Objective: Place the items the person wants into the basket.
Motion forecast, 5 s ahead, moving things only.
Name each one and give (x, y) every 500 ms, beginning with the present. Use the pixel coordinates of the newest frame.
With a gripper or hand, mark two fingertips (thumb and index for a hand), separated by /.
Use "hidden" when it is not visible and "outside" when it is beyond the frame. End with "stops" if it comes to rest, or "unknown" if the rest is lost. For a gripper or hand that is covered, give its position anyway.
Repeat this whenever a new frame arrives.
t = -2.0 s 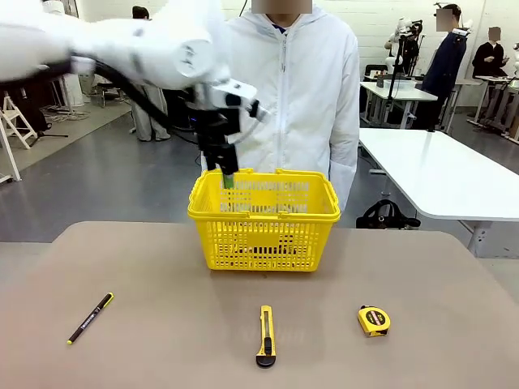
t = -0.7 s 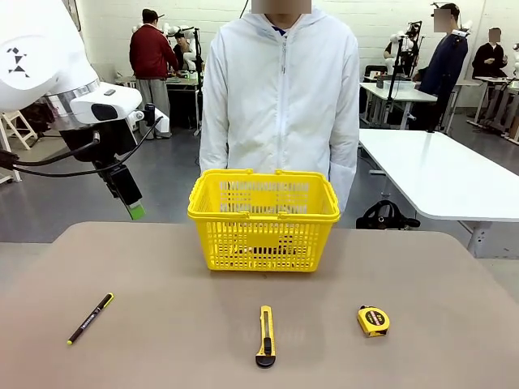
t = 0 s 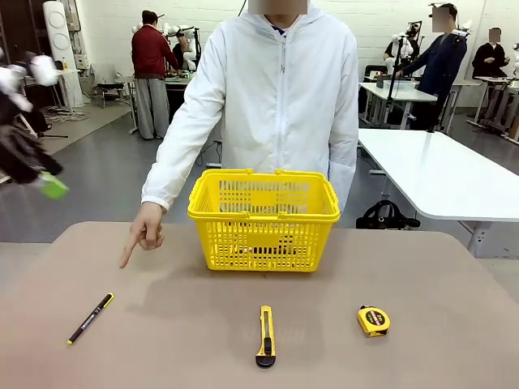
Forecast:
robot's left gripper: (58, 194)/(59, 173) outside outside (16, 219)/(9, 188) (68, 267)/(50, 240) (93, 285)/(74, 265) (95, 293)/(77, 272) (95, 291)/(76, 271) (115, 294)/(88, 278) (108, 317)/(77, 304) (106, 322)/(75, 308)

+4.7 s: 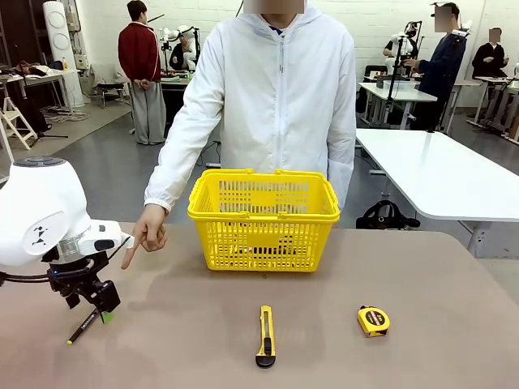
black pen with yellow ends: (90, 318) (90, 319) (91, 319) (87, 315) (69, 295) (53, 272) (45, 245) (46, 220) (101, 199) (204, 181) (231, 196)
person's hand: (151, 248)/(123, 268) (151, 248)/(123, 269) (151, 249)/(123, 269) (153, 245)/(127, 264) (163, 224)/(148, 237) (171, 208)/(164, 215) outside outside outside outside outside
robot's left gripper: (106, 320)/(75, 306) (102, 323)/(79, 313) (97, 321)/(83, 315) (94, 321)/(88, 319) (91, 321)/(88, 319) (49, 269)/(45, 267) (42, 222)/(38, 220) (42, 224)/(39, 223) (112, 197)/(109, 195) (212, 180)/(210, 177) (234, 199)/(233, 196)

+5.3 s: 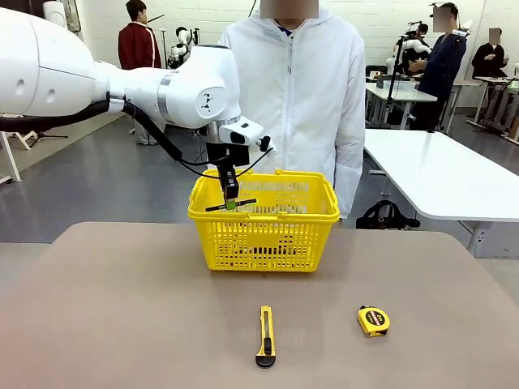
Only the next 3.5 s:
black pen with yellow ends: (231, 205) (234, 246) (237, 253) (240, 252) stops
robot's left gripper: (232, 208)/(231, 205) (231, 210)/(228, 203) (232, 211)/(227, 196) (231, 208)/(223, 191) (173, 170)/(162, 153) (77, 215)/(77, 191) (76, 220)/(77, 196) (57, 208)/(58, 184)

